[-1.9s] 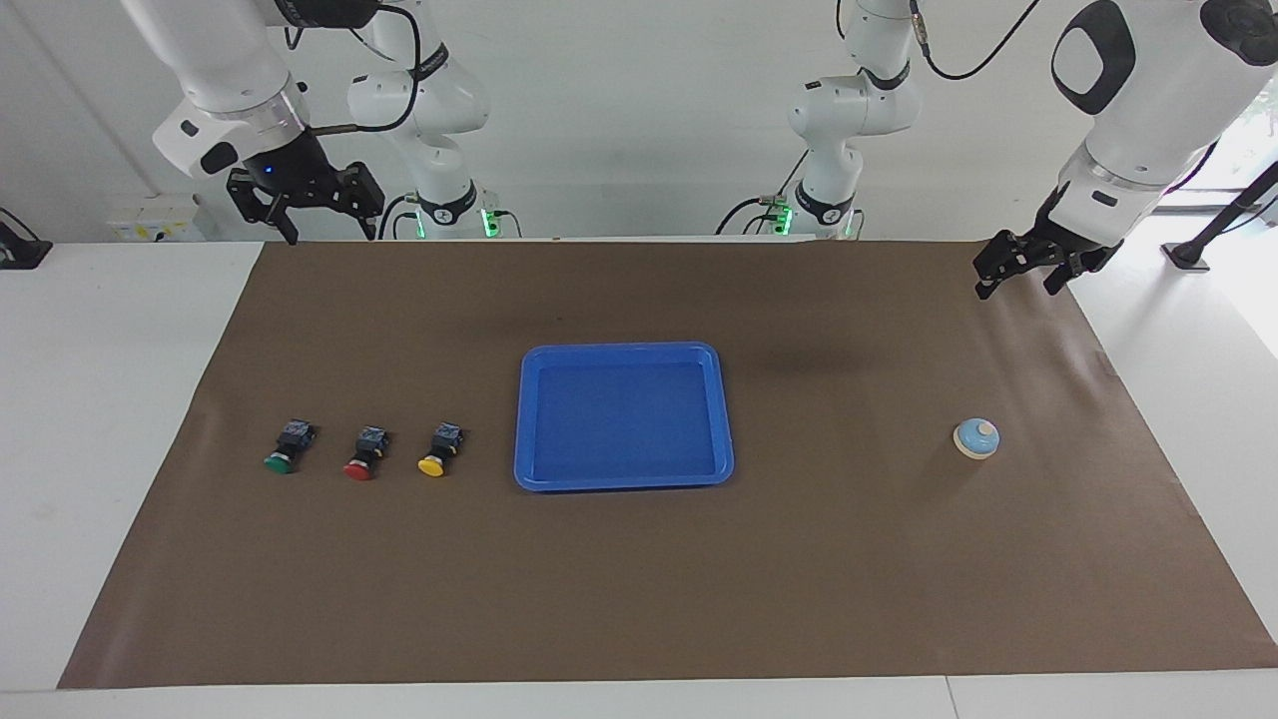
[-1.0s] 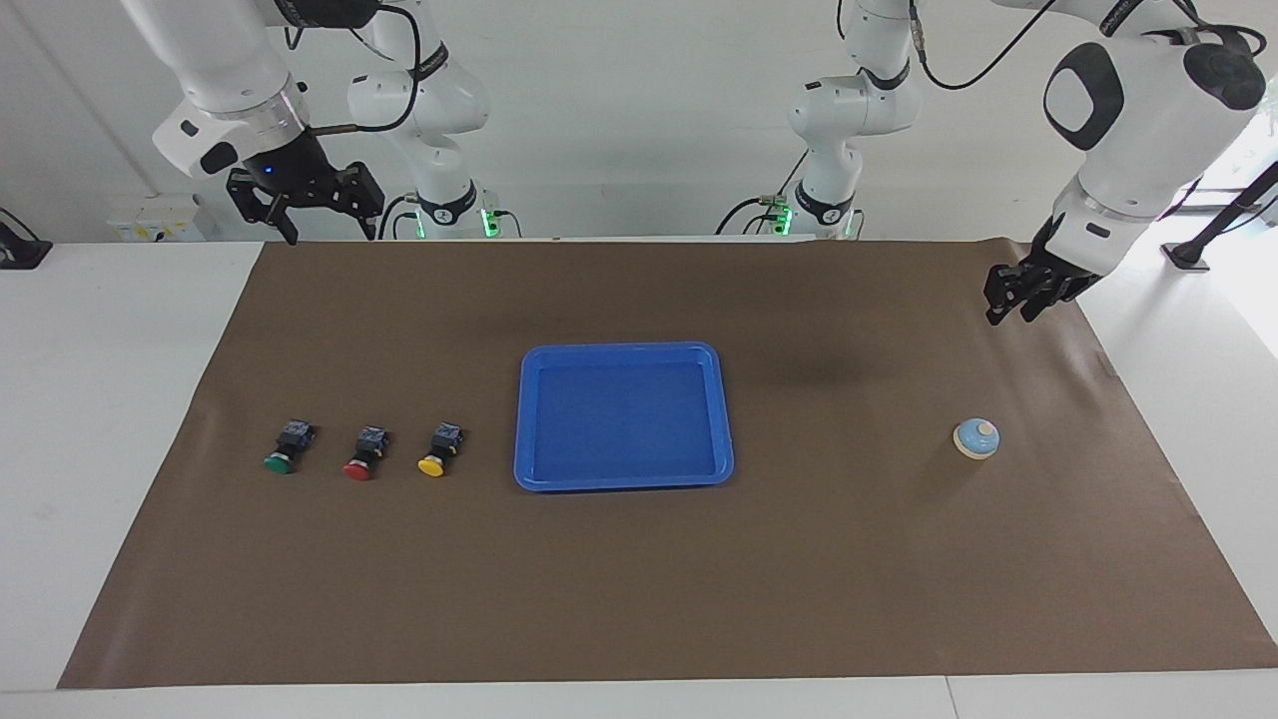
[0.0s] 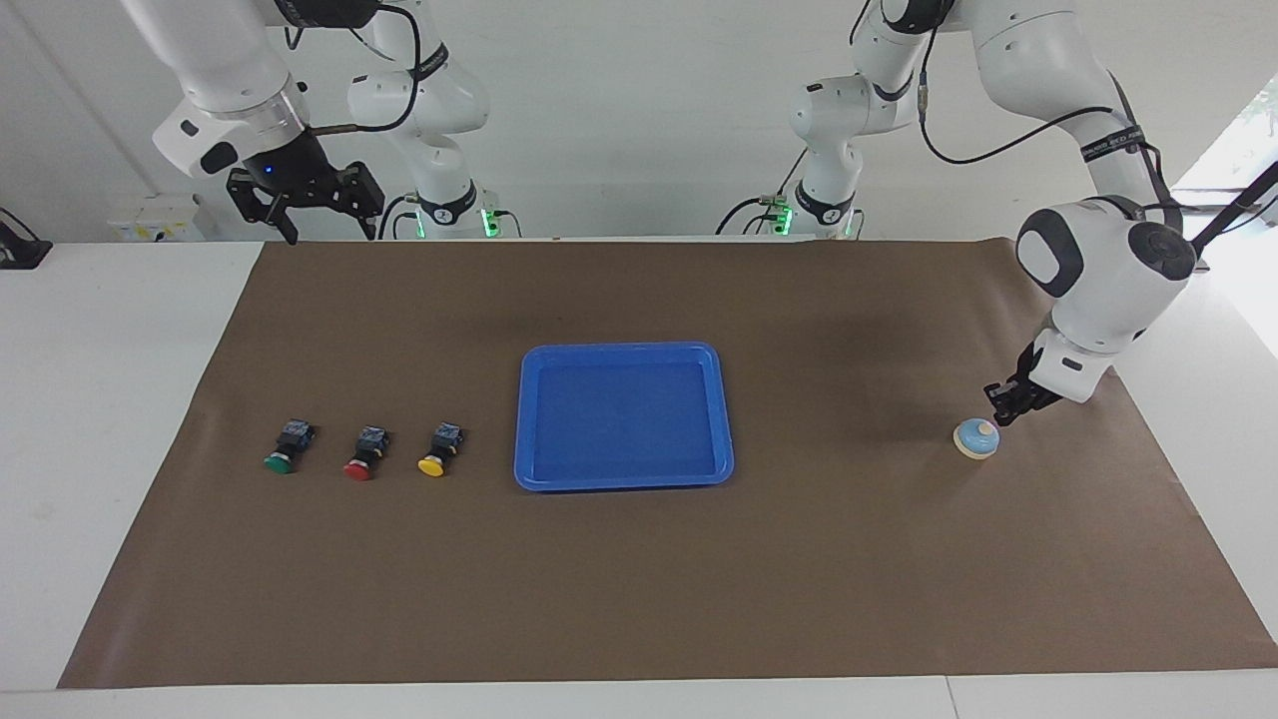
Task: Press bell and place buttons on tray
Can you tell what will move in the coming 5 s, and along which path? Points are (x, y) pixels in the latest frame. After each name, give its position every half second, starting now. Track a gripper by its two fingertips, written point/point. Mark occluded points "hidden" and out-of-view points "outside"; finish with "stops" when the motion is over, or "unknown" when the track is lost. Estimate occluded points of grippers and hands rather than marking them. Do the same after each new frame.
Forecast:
yellow push button: (439, 449) (439, 449) (439, 449) (439, 449) (439, 449) (439, 449) (439, 449) (439, 449) (439, 449) (461, 443) (517, 431)
left gripper: (294, 244)/(371, 238) (294, 244)/(371, 238) (294, 244)/(371, 238) (295, 246)/(373, 240) (326, 287)/(400, 282) (365, 351)/(433, 347) (395, 414)/(459, 410) (403, 439)/(465, 435) (409, 445)/(465, 441) (444, 438)/(481, 435) (507, 426)/(533, 424)
right gripper: (996, 421)/(1002, 423) (985, 434)/(991, 436) (984, 435)/(990, 437) (980, 329)/(1044, 323) (970, 307)/(1035, 303) (962, 294)/(1027, 291) stops

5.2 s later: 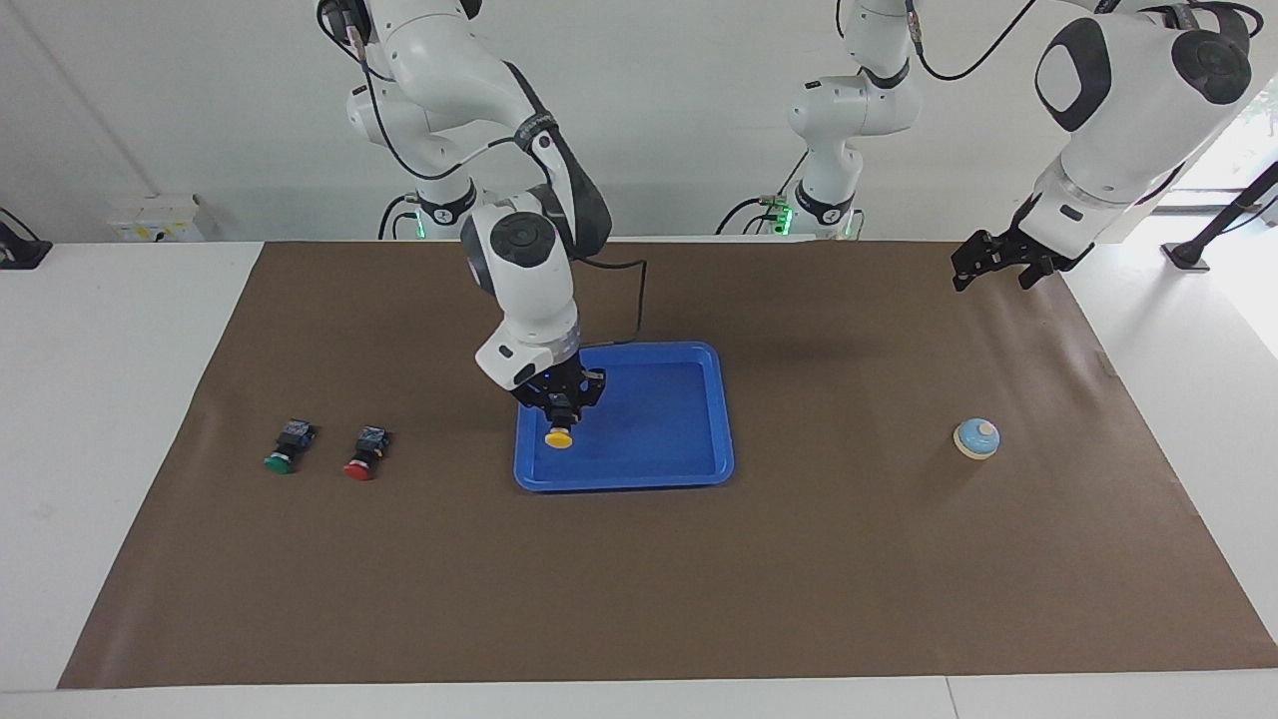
red push button: (365, 453) (365, 453) (365, 453) (365, 453) (365, 453) (365, 453) (366, 453) (438, 438) (564, 415) (622, 417) (622, 429)
left gripper: (549, 419)/(575, 417) (558, 427)/(584, 425) (549, 427)/(590, 426) (415, 431)/(472, 435) (329, 442)/(391, 447) (335, 448)/(390, 452) (349, 446)/(386, 449) (428, 431)/(454, 432) (553, 409)/(579, 409) (610, 411)/(636, 411) (608, 423)/(637, 423)

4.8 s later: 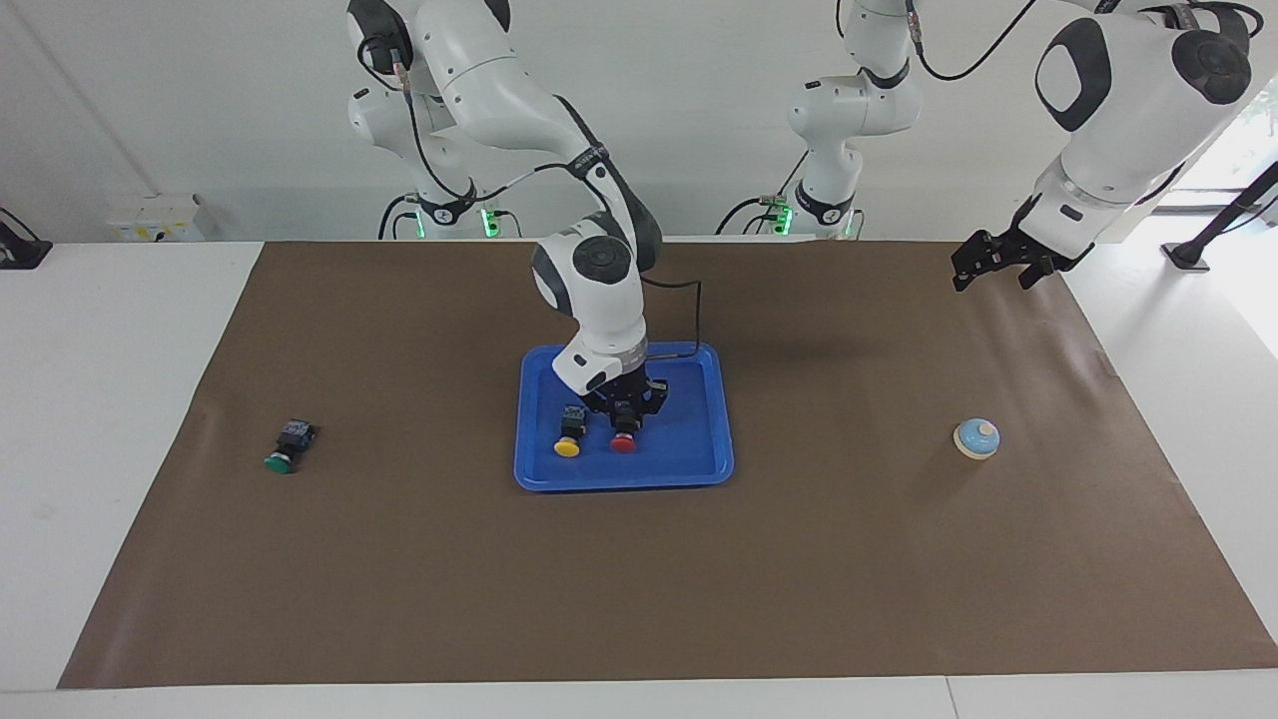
green push button: (290, 445) (290, 445) (290, 445) (290, 445) (290, 445) (289, 446) (301, 444) (342, 433) (482, 405) (628, 396) (668, 407)
left gripper: (611, 421)/(637, 421) (604, 427)/(637, 427) (544, 408)/(605, 416) (372, 417)/(440, 423) (250, 436)/(317, 440) (259, 442)/(313, 448) (285, 441)/(318, 444) (329, 428)/(358, 431) (470, 399)/(497, 400) (616, 391)/(642, 391) (656, 403)/(682, 403)

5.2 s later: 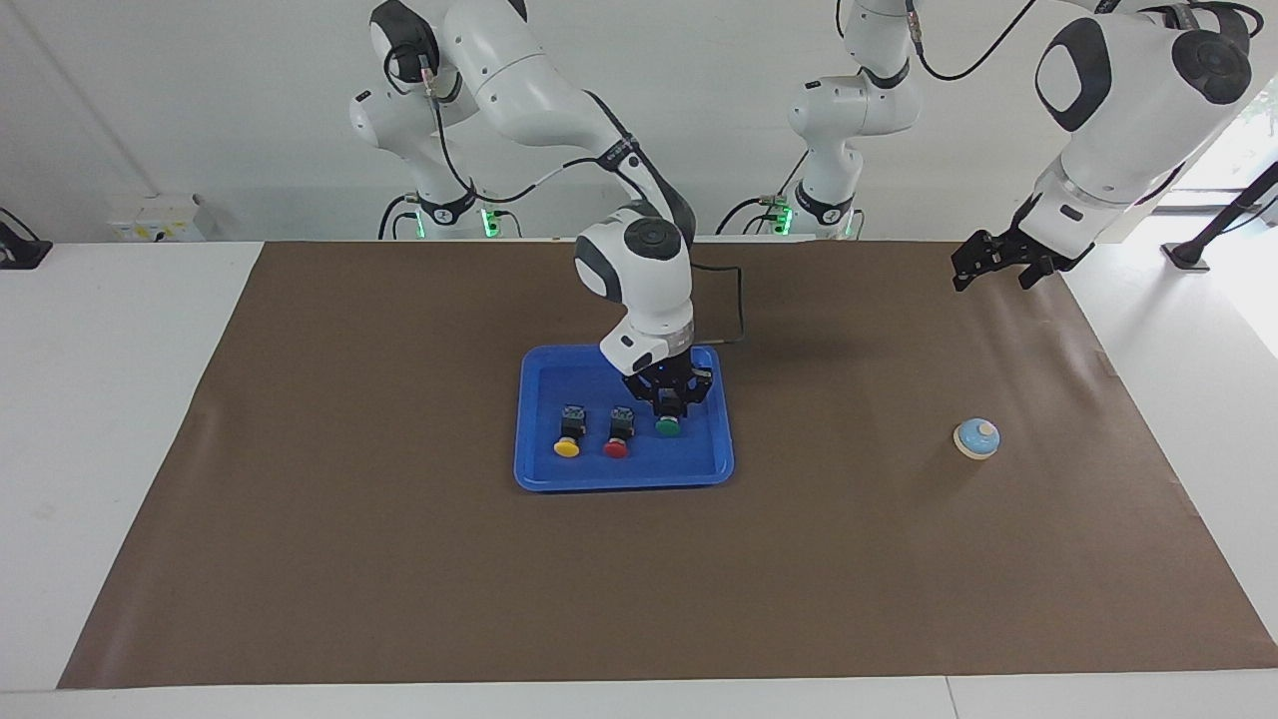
left gripper: (657, 407)/(683, 407) (647, 410)/(694, 410) (571, 391)/(637, 394) (385, 355)/(460, 355) (298, 286)/(377, 282) (292, 273)/(372, 269) stops
right gripper: (958, 290)/(1024, 288) (958, 290)/(1024, 288) (958, 290)/(1024, 288) (968, 303)/(1021, 300) (995, 365)/(1007, 364) (985, 413)/(991, 413) (980, 427)/(986, 428) (977, 413)/(988, 414) (967, 345)/(1010, 343) (959, 305)/(1022, 302) (955, 304)/(1020, 302)

